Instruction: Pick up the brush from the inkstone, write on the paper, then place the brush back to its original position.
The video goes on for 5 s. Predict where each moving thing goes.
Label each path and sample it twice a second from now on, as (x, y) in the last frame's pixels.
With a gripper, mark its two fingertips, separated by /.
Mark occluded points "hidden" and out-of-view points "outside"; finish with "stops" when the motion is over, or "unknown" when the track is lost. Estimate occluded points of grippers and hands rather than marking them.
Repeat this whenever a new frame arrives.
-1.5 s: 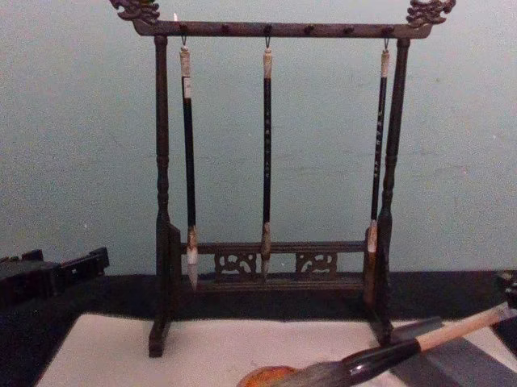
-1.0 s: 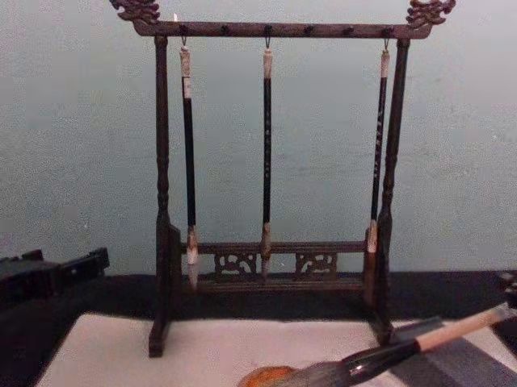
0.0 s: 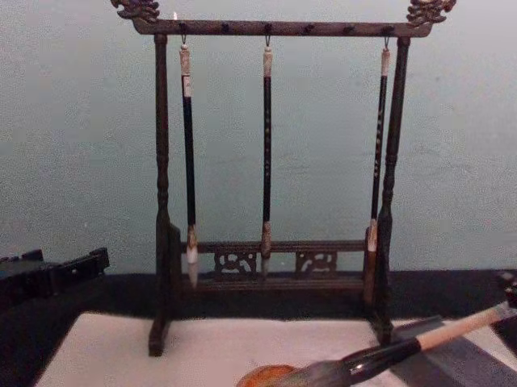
robot's right gripper: (503, 274)/outside outside outside outside outside (512, 278)/outside (494, 279)/(515, 335) (493, 280)/(514, 335) (494, 281)/(513, 333) (498, 294)/(508, 320) (503, 302)/(508, 314)

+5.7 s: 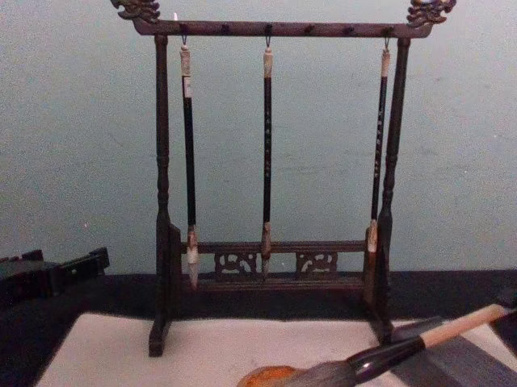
large calligraphy brush with wooden handle: (394, 354) (404, 325) (413, 293) (373, 325) (334, 357) (323, 371) (331, 375) (353, 382) (374, 364) (358, 341) (306, 340)
robot's right gripper: (507, 298)/(511, 310) outside outside (474, 152)/(477, 164) (389, 188)/(396, 198) (350, 189)/(357, 199) (380, 217)/(387, 226) (406, 236)/(415, 243) (432, 217)/(440, 224) (421, 182)/(428, 191) (362, 166)/(370, 176)

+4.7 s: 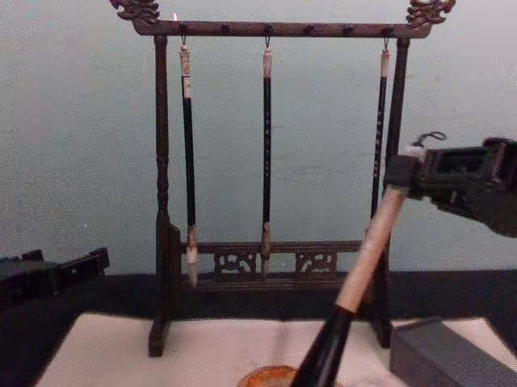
large calligraphy brush with wooden handle: (334, 332) (288, 346) (288, 372) (331, 368) (377, 363) (363, 336) (345, 329) (320, 352) (305, 373) (335, 385) (376, 377)
robot's right gripper: (395, 166)/(402, 176) (346, 185)/(354, 195) (343, 219)/(352, 227) (391, 224)/(399, 233) (446, 222)/(453, 231) (462, 172)/(469, 182) (378, 150)/(385, 161) (341, 178)/(350, 188) (357, 224)/(365, 232) (397, 251)/(405, 258) (452, 249)/(459, 257)

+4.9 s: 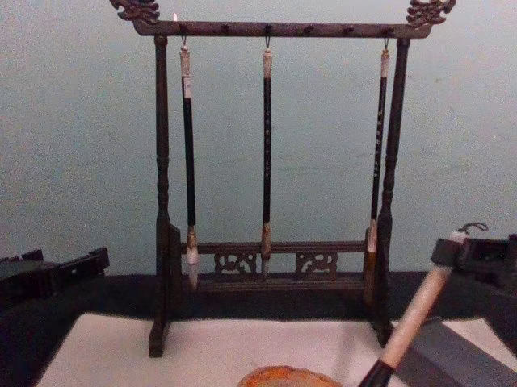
large calligraphy brush with wooden handle: (376, 383) (378, 353) (379, 324) (381, 294) (366, 287) (357, 285) (356, 297) (360, 315) (369, 326) (378, 336) (383, 343)
robot's right gripper: (442, 249)/(450, 257) (485, 230)/(492, 238) (479, 174)/(485, 184) (437, 147)/(444, 158) (422, 151)/(429, 161) (421, 164)/(428, 174) (422, 186)/(430, 195) (429, 220)/(437, 229) (443, 237)/(452, 247) (461, 252)/(470, 262) (474, 277)/(484, 287)

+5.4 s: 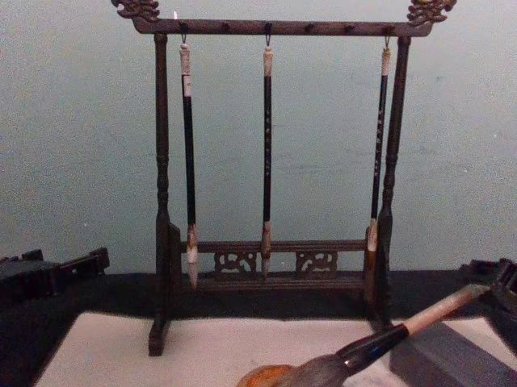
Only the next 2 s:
robot's right gripper: (467, 273)/(486, 292) (467, 274)/(513, 311) (482, 263)/outside (501, 265)/outside (465, 240)/outside

